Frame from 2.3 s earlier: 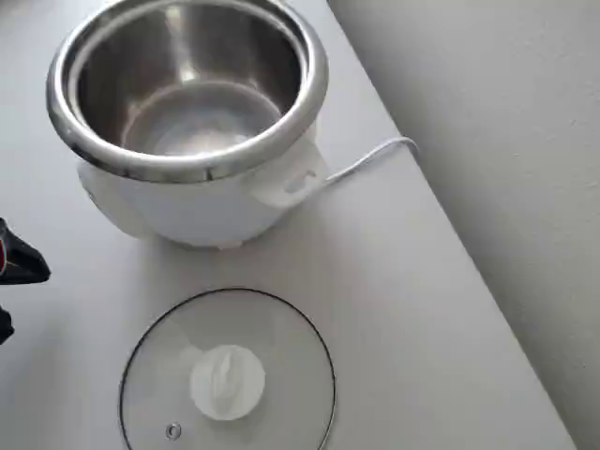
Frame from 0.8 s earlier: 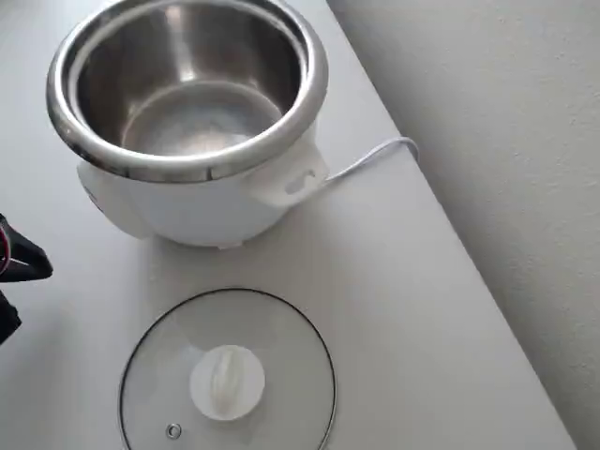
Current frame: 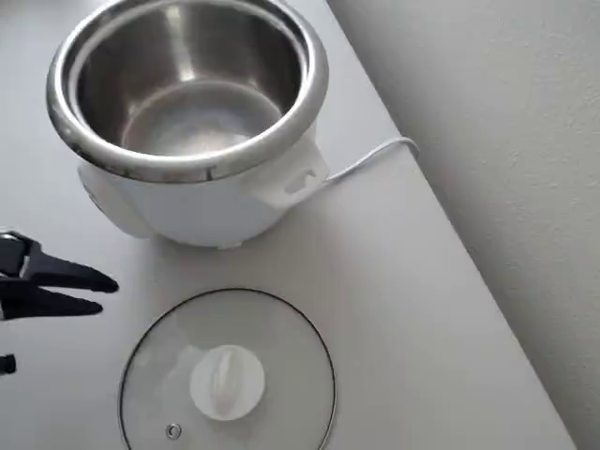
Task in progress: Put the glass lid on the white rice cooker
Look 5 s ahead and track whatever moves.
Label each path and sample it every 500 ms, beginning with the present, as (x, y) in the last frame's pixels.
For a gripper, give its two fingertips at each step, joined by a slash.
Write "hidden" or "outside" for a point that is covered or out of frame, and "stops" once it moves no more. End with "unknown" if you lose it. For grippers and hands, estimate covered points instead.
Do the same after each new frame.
glass lid with white knob: (227, 387) (227, 387) (227, 387) (227, 387) (227, 387) (169, 373) (110, 358) (68, 312) (89, 136) (122, 90) (156, 75)
black robot gripper: (117, 287)/(101, 308) (174, 320)/(158, 340) (204, 342)/(191, 356) (226, 360)/(219, 369) (248, 378)/(246, 382) (180, 347)/(177, 351) (111, 316)/(108, 320) (65, 249)/(61, 254) (106, 43)/(101, 49) (140, 1)/(135, 7) (173, 1)/(168, 6)

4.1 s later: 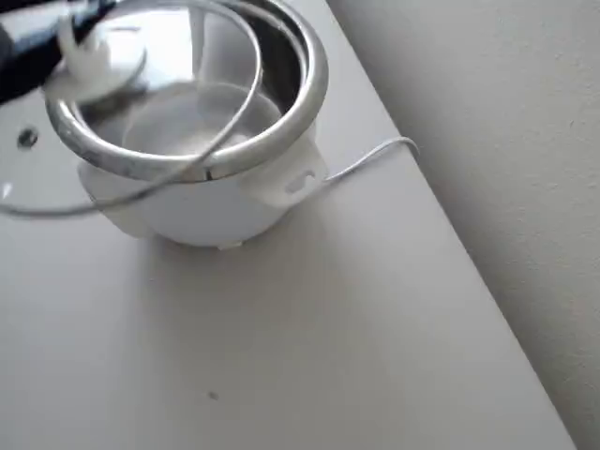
glass lid with white knob: (94, 101) (129, 87) (163, 72) (191, 61) (191, 63) stops
black robot gripper: (114, 2)/(109, 8) (147, 1)/(142, 7) (179, 1)/(174, 6) (200, 6)/(196, 13) (172, 36)/(172, 52) (145, 66)/(148, 91) (102, 188)/(102, 202) (73, 276)/(72, 280) (74, 280)/(72, 284) stops

